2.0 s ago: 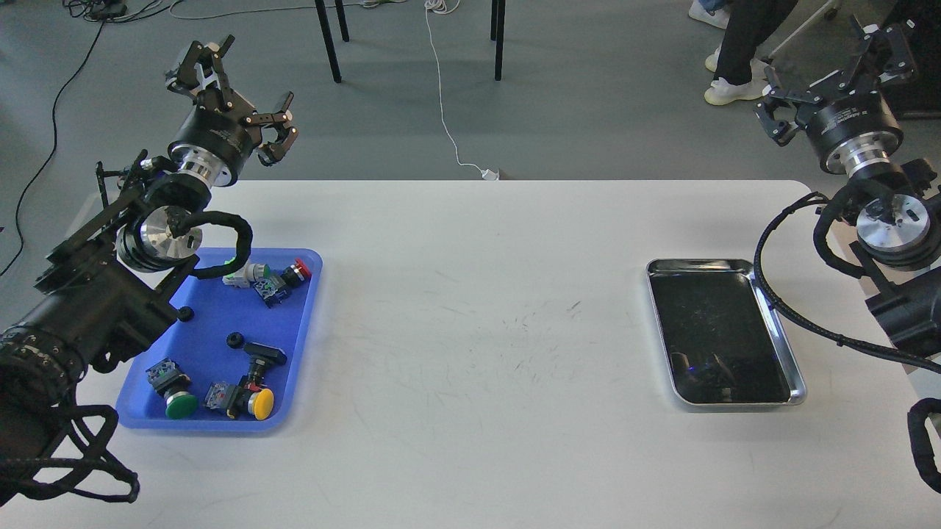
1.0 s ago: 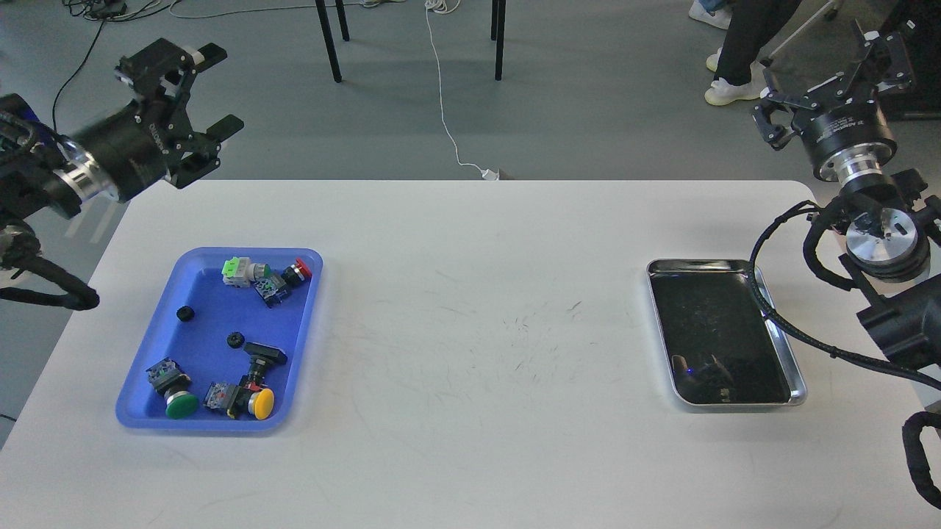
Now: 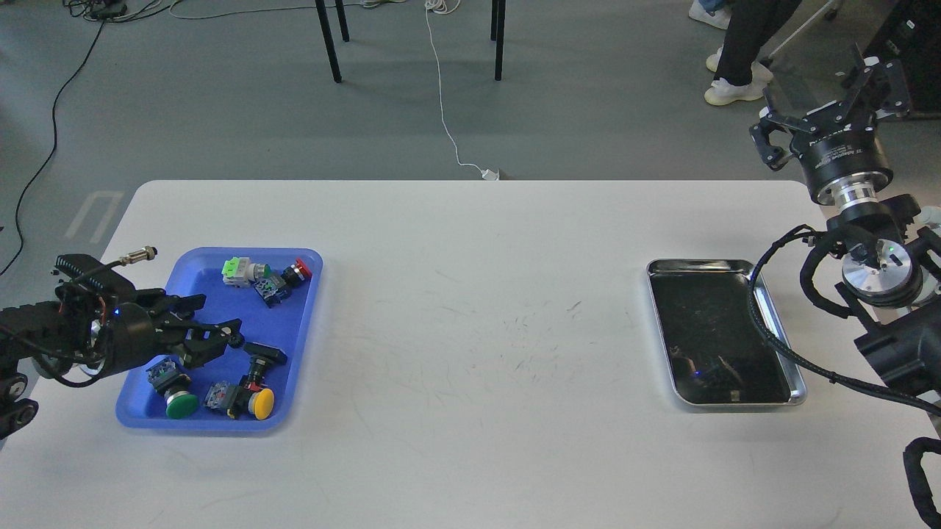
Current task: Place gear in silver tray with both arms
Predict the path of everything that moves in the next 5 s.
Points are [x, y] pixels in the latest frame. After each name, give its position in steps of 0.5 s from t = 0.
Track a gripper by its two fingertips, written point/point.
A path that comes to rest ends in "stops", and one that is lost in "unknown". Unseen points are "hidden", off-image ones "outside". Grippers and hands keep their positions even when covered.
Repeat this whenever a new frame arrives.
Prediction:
small black gear: [185, 313] [185, 313] [185, 313] [185, 313] [189, 313] [203, 314] [207, 313] [207, 312] [209, 314] [211, 296] [241, 208]
robot's left gripper: [238, 319]/[205, 299] [223, 322]/[189, 305] [216, 317]/[181, 303] [209, 321]/[177, 307] [210, 324]/[181, 312] [225, 326]/[198, 313] [227, 321]/[199, 308] [221, 319]/[193, 307] [224, 319]/[205, 311] [218, 312]/[210, 309] [246, 199]/[238, 198]
robot's right gripper: [850, 47]/[771, 87] [846, 50]/[767, 89] [845, 51]/[767, 90] [843, 50]/[765, 89] [843, 50]/[765, 89] [845, 50]/[766, 89] [845, 50]/[766, 89] [844, 50]/[765, 90] [846, 50]/[767, 89] [847, 50]/[768, 89] [871, 20]/[786, 65]

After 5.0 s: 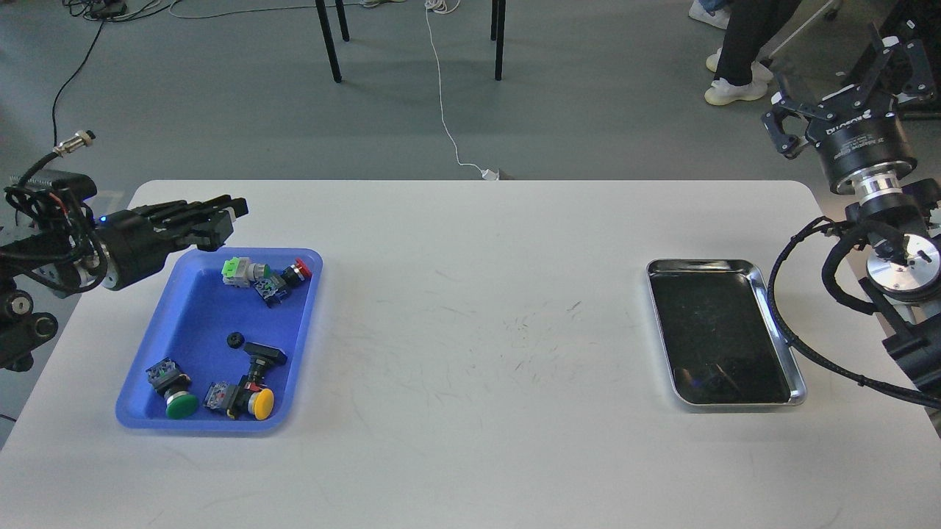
small black gear: [234, 207] [474, 229] [535, 318] [506, 312] [505, 318] [504, 319] [504, 319] [504, 319] hidden hidden [504, 319]
robot's left gripper: [243, 202]/[235, 201] [476, 222]/[469, 216] [543, 321]/[537, 312] [517, 326]/[499, 301] [565, 253]/[524, 241] [343, 19]/[363, 81] outside/[256, 49] outside/[242, 52] outside/[227, 53] outside/[222, 56] outside/[215, 58]
robot's right gripper: [870, 23]/[784, 68] outside/[855, 27] outside/[875, 26] outside/[871, 22] outside outside/[679, 24] [490, 204]/[535, 194] [472, 318]/[502, 291] [495, 313]/[523, 289] [492, 315]/[518, 293] [494, 324]/[518, 303]

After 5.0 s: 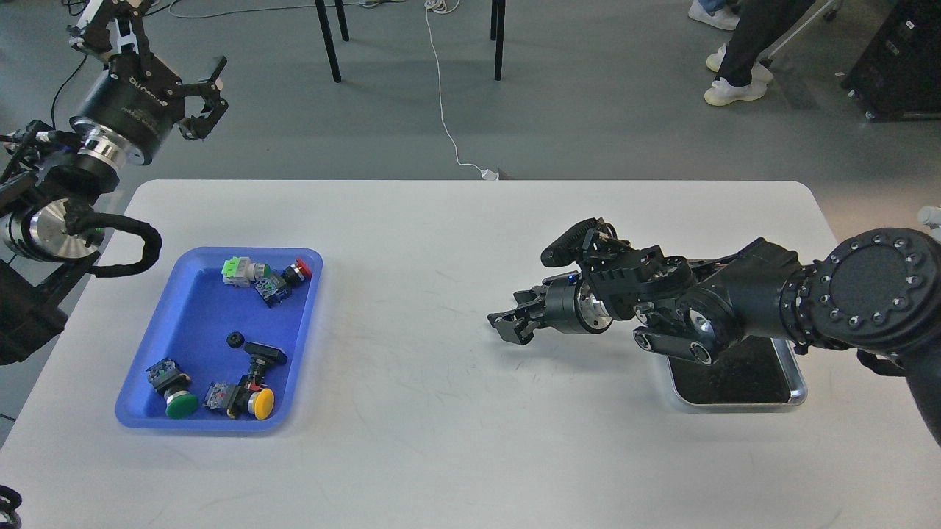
small black gear: [504, 319] [505, 319] [509, 315] [511, 312] [506, 294] [633, 284] [717, 311] [719, 337] stops
robot's left gripper: outside/[216, 58] outside/[212, 58] outside/[211, 60] outside/[205, 60] outside/[194, 56] outside/[199, 53] outside/[197, 54] outside/[192, 57] outside/[173, 73] [241, 148]/[221, 185] [304, 303]/[266, 268]
robot's right gripper: [493, 322]/[518, 301] [502, 329]/[516, 314] [510, 324]/[514, 319] [514, 314]/[515, 313] [495, 300]/[496, 297] [643, 279]/[644, 277] [729, 321]/[732, 317] [707, 353]/[723, 329] [650, 234]/[689, 201] [552, 81]/[584, 106] [690, 59]/[646, 117]

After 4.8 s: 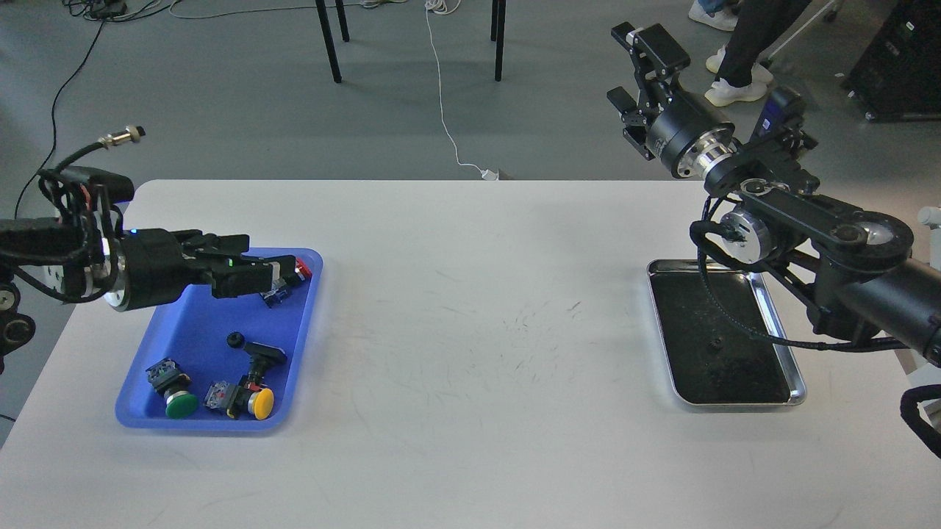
small black gear: [235, 339] [235, 339] [235, 339] [239, 339] [239, 339] [236, 338] [247, 312] [363, 299] [462, 310] [523, 327] [535, 332]
robot's left gripper: [294, 267]/[251, 248] [290, 325]/[265, 301] [262, 321]/[233, 307] [252, 331]/[224, 321] [248, 336]/[227, 329] [239, 342]/[230, 339] [246, 319]/[239, 316] [353, 276]/[348, 272] [516, 320]/[510, 315] [529, 323]/[521, 318] [532, 324]/[525, 319]
robot's right gripper: [626, 32]/[615, 92] [754, 98]/[691, 144] [749, 99]/[686, 145] [750, 99]/[687, 144] [754, 98]/[690, 143] [759, 96]/[694, 141] [771, 89]/[704, 134] [790, 57]/[718, 107] [809, 24]/[731, 77] [799, 23]/[722, 77] [797, 23]/[721, 77]

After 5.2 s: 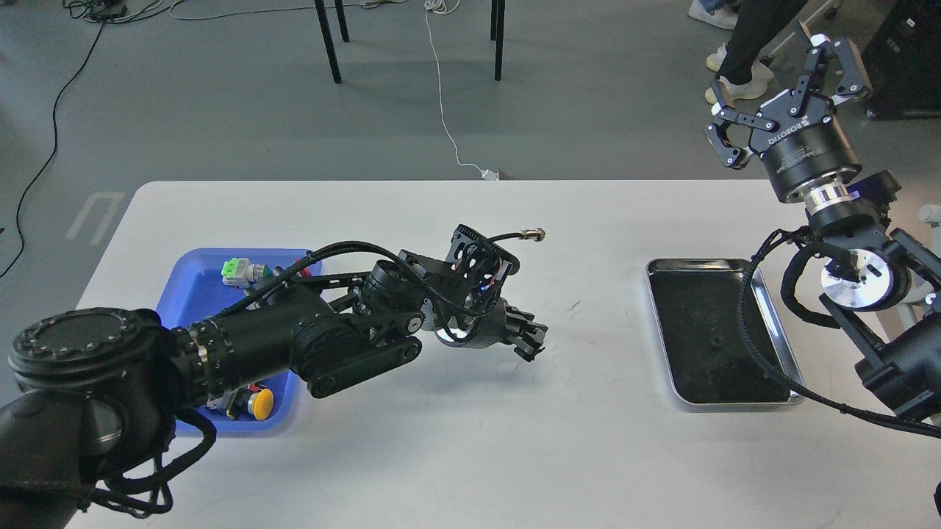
small black gear: [538, 334] [550, 345] [556, 350] [556, 350] [556, 350] [556, 350] [556, 350] hidden [559, 363] [562, 343] [609, 301]
robot's left gripper: [542, 330]/[535, 324] [558, 344]/[536, 326] [583, 328]/[541, 300] [490, 126]/[472, 177] [304, 49]/[347, 106] [201, 43]/[269, 88] [193, 33]/[264, 79] [185, 30]/[257, 77] [175, 37]/[246, 83] [168, 36]/[240, 82] [162, 30]/[235, 78]
robot's right gripper: [795, 24]/[719, 78] [794, 24]/[719, 78] [778, 26]/[706, 81] [800, 18]/[736, 84] [621, 119]/[634, 166] [521, 287]/[559, 266] [538, 344]/[560, 317] [534, 371]/[553, 346] [551, 371]/[561, 356] [558, 359]/[562, 353] [649, 278]/[653, 273]

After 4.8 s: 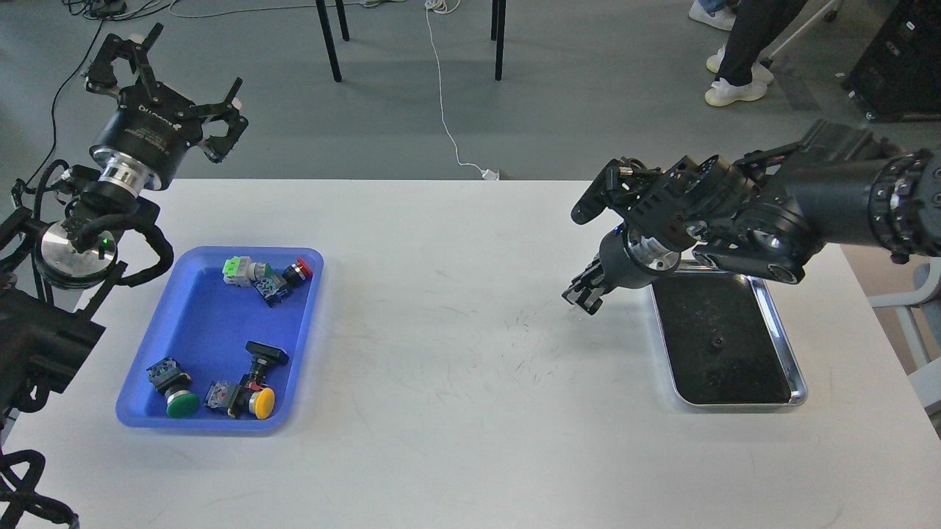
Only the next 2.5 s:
small black gear: [578, 297] [641, 304] [703, 312] [725, 314] stops
robot's left gripper: [160, 34]/[233, 81] [165, 34]/[238, 82] [172, 43]/[243, 90] [177, 46]/[246, 94] [174, 38]/[243, 88] [197, 33]/[265, 81]
robot's right gripper: [573, 299]/[576, 294] [701, 293]/[705, 287] [713, 311]/[723, 298] [701, 310]/[735, 271] [596, 96]/[640, 102] outside/[633, 5]

